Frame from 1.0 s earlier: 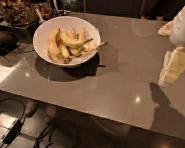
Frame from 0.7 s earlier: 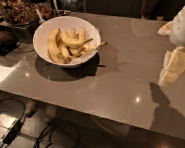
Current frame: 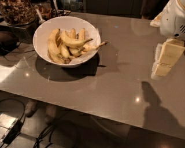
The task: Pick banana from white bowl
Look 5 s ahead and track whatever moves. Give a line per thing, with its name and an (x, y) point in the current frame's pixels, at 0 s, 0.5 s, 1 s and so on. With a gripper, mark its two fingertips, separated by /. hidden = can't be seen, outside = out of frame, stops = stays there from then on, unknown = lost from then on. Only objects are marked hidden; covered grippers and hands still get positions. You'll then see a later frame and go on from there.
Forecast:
robot gripper: (156, 78)/(151, 25) (142, 78)/(141, 24) (131, 75)/(131, 22) (121, 70)/(120, 19) (109, 66)/(110, 16) (98, 61)/(99, 14) (89, 57)/(90, 11) (81, 52)/(81, 9) (75, 49)/(75, 7) (73, 48)/(75, 9) (70, 49)/(74, 15)

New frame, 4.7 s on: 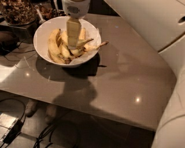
yellow banana: (74, 41) (74, 41) (74, 41) (74, 41) (74, 41) (74, 41) (74, 39) (73, 36) (77, 34) (84, 35) (96, 39)
robot gripper: (72, 49)/(75, 11) (70, 49)/(73, 17) (67, 50)/(72, 23) (66, 50)/(71, 28) (66, 49)/(70, 32) (66, 49)/(70, 35) (67, 47)/(69, 35) (68, 44)/(69, 33) (74, 43)/(74, 32) (83, 43)/(82, 31) (99, 47)/(96, 35)

